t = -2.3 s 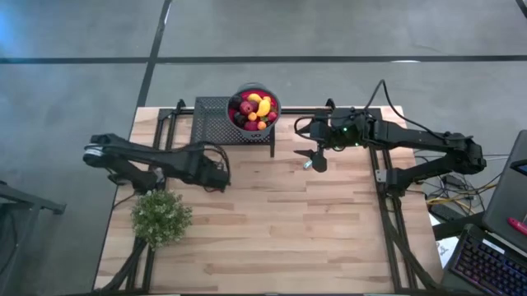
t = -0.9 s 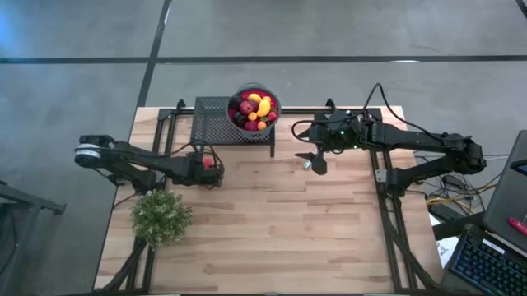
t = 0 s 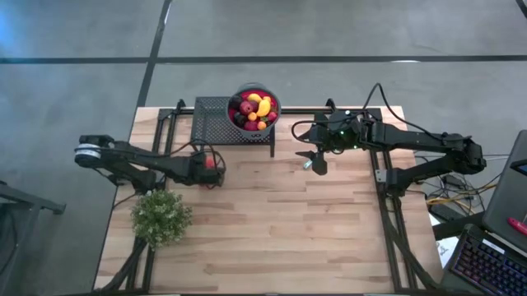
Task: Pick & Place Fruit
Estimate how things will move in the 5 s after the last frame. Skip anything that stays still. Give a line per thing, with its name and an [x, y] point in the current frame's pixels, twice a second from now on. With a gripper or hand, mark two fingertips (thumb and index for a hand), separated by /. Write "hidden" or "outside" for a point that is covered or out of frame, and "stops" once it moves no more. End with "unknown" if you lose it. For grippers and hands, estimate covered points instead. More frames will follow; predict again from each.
red and yellow mango: [209, 169] [212, 177] [227, 165] [243, 153] [254, 145] [259, 142] [262, 140] [262, 140] [264, 135] [269, 116] [266, 100]
robot's left gripper: [203, 173]/[217, 173] [212, 174]/[225, 177] [234, 165]/[243, 172] [250, 149]/[255, 162] [249, 131]/[254, 150] [253, 127]/[259, 145] [258, 127]/[263, 146] [258, 127]/[264, 146] [262, 128]/[268, 150] [243, 119]/[253, 140] [233, 113]/[245, 134]
robot's right gripper: [296, 152]/[297, 139] [296, 153]/[297, 138] [295, 153]/[297, 139] [291, 157]/[290, 144] [278, 147]/[277, 131] [267, 149]/[264, 127] [261, 148]/[259, 128] [260, 147]/[258, 129] [261, 145]/[259, 127] [268, 120]/[269, 103] [263, 96]/[267, 82]

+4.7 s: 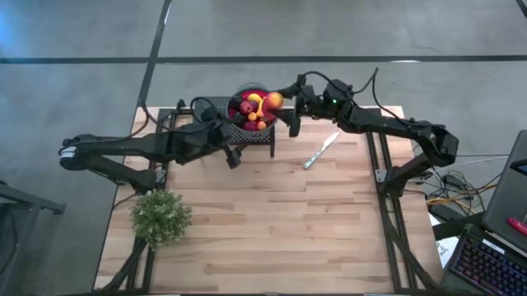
red and yellow mango: [272, 105] [262, 96] [259, 92] [262, 95] stops
human hand: outside outside [291, 277]/[308, 286] [293, 278]/[309, 287] [295, 284]/[311, 293] [298, 285]/[312, 293] [300, 283]/[313, 293] [299, 283]/[312, 293] outside outside outside
robot's right gripper: [269, 108]/[271, 93] [256, 94]/[261, 80] [254, 95]/[258, 81] [255, 101]/[259, 85] [258, 105]/[261, 88] [260, 107]/[263, 91] [261, 107]/[264, 90] [261, 107]/[264, 89] [262, 112]/[263, 94] [300, 125]/[303, 111] [298, 139]/[304, 131]

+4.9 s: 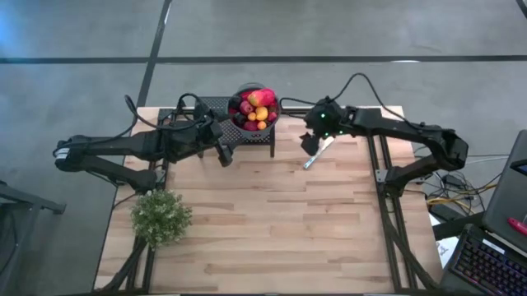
knife with blue patterned handle: [321, 150] hidden hidden [321, 150] hidden [323, 152] [323, 154] hidden [319, 154] [316, 145] [306, 131]
robot's left gripper: [230, 113]/[241, 135] [230, 114]/[241, 136] [230, 115]/[241, 136] [230, 115]/[241, 136] [230, 115]/[241, 136] [230, 115]/[241, 137] [229, 117]/[240, 138] [228, 117]/[238, 139] [227, 117]/[237, 138] [227, 117]/[237, 138] [231, 124]/[240, 145]
robot's right gripper: [301, 137]/[306, 128] [304, 149]/[310, 142] [309, 160]/[314, 154] [322, 170]/[326, 165] [315, 162]/[322, 159] [314, 167]/[324, 165] [315, 171]/[322, 170] [319, 173]/[320, 173] [327, 170]/[328, 170] [328, 162]/[329, 162] [319, 152]/[320, 151]

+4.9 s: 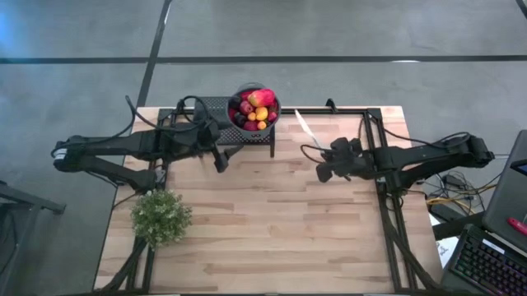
knife with blue patterned handle: [310, 133] [291, 124] [276, 133] [261, 142] [249, 150] [247, 150] [245, 150] [232, 127] [218, 104] [214, 103] [209, 102]
robot's left gripper: [229, 122]/[239, 142] [239, 131]/[245, 152] [257, 135]/[258, 160] [262, 140]/[260, 166] [258, 144]/[255, 166] [256, 147]/[253, 162] [255, 153]/[254, 156] [248, 148]/[248, 151] [220, 109]/[221, 111] [203, 103]/[205, 104] [195, 113]/[198, 114]
robot's right gripper: [323, 154]/[324, 153] [306, 145]/[307, 143] [291, 153]/[291, 152] [274, 160]/[274, 158] [265, 157]/[265, 156] [262, 159]/[263, 157] [262, 161]/[262, 158] [270, 164]/[272, 151] [300, 141]/[309, 126] [316, 126]/[327, 111] [316, 130]/[324, 117]

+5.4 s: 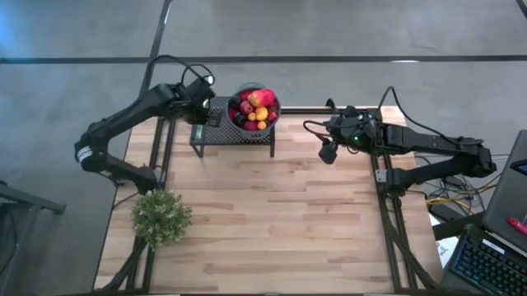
knife with blue patterned handle: [205, 102] [210, 112] [212, 116] stops
robot's left gripper: [201, 116]/[203, 116] [207, 119]/[209, 120] [208, 122]/[210, 123] [206, 120]/[212, 121] [199, 108]/[207, 111] [208, 109]/[214, 114] [216, 135]/[217, 137] [209, 148]/[210, 148] [207, 152]/[207, 152] [209, 159]/[209, 159] [206, 162]/[206, 162]
robot's right gripper: [316, 134]/[323, 123] [316, 135]/[323, 124] [316, 135]/[324, 123] [317, 134]/[323, 124] [316, 135]/[321, 127] [306, 139]/[307, 136] [299, 155]/[299, 155] [304, 160]/[304, 159] [308, 161]/[308, 161] [313, 159]/[313, 159] [326, 158]/[326, 158]

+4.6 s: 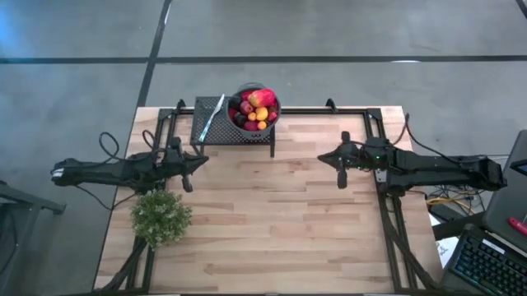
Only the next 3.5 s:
robot's left gripper: [209, 159]/[209, 159] [204, 164]/[204, 164] [202, 165]/[202, 165] [204, 167]/[204, 168] stops
robot's right gripper: [316, 158]/[316, 158] [327, 159]/[327, 159] [327, 162]/[327, 162] [327, 167]/[327, 167] stops

